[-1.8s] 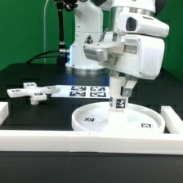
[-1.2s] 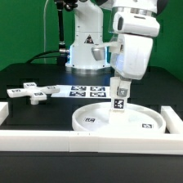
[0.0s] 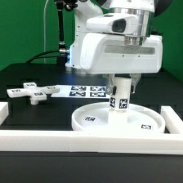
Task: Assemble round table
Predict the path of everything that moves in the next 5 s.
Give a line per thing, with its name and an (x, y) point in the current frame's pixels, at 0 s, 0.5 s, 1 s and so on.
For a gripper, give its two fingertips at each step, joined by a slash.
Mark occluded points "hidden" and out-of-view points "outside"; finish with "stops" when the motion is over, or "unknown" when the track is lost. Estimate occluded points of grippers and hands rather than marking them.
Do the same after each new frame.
gripper: (114, 94)/(127, 93) (114, 93)/(133, 94) (114, 93)/(133, 95) (116, 93)/(131, 96) (120, 93)/(127, 96) (123, 93)/(121, 97) (128, 94)/(116, 97) (128, 88)/(117, 96) (122, 89)/(121, 95) (113, 89)/(132, 94) (110, 91)/(136, 92)

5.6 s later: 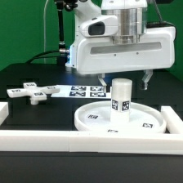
gripper: (110, 92)/(140, 89) (109, 93)/(135, 88) (117, 94)/(130, 87) (119, 97)/(120, 88) (126, 98)/(114, 88) (128, 97)/(114, 89) (127, 97)/(117, 90) (122, 97)/(119, 90) (119, 97)/(123, 91) (116, 95)/(130, 92) (115, 92)/(133, 93)

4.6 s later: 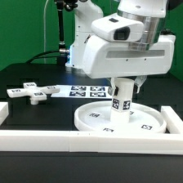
gripper: (116, 94)/(131, 92) (115, 92)/(134, 93) (115, 90)/(134, 93) (115, 92)/(129, 97) (117, 91)/(129, 98) (116, 87)/(138, 95) (109, 76)/(134, 80) (107, 77)/(134, 80) (84, 75)/(112, 75) (59, 76)/(86, 77) (41, 76)/(66, 78)

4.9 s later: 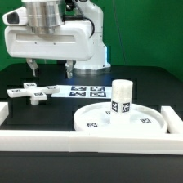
white cross-shaped table base: (34, 92) (34, 92) (34, 92) (34, 92) (34, 92) (34, 92) (33, 92) (33, 92) (32, 92) (27, 91) (28, 92)
gripper: (41, 76)/(66, 78) (29, 76)/(53, 78) (28, 79)/(51, 82) (20, 82)/(43, 86) (18, 85)/(42, 89) (19, 86)/(43, 90) (22, 87)/(46, 91) (22, 89)/(46, 93) (26, 88)/(38, 91) (31, 88)/(31, 88) (31, 84)/(35, 85)

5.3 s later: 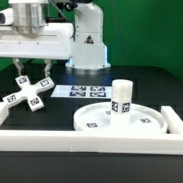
white cross-shaped table base: (29, 92) (29, 92) (29, 92) (29, 92) (29, 92) (32, 92) (37, 91) (36, 91) (37, 90) stops
gripper: (26, 76)/(42, 77) (21, 77)/(45, 78) (15, 83)/(38, 83) (19, 84)/(41, 85) (21, 86)/(42, 86) (12, 87)/(35, 87) (21, 91)/(42, 92) (20, 92)/(42, 92) (16, 89)/(40, 87) (16, 86)/(40, 84) (19, 82)/(44, 82)

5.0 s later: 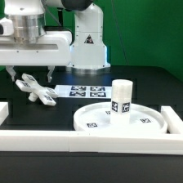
white cross-shaped table base: (37, 90) (37, 90) (37, 90) (37, 90) (38, 91) (39, 90) (39, 91) (37, 91) (45, 86) (68, 60) (73, 61)
gripper: (19, 82)/(44, 82) (19, 82)/(44, 82) (21, 80)/(46, 83) (25, 82)/(50, 85) (28, 86)/(52, 90) (31, 91)/(55, 94) (27, 94)/(51, 98) (30, 95)/(46, 97) (37, 91)/(53, 91) (61, 67)/(78, 65) (72, 67)/(88, 65)

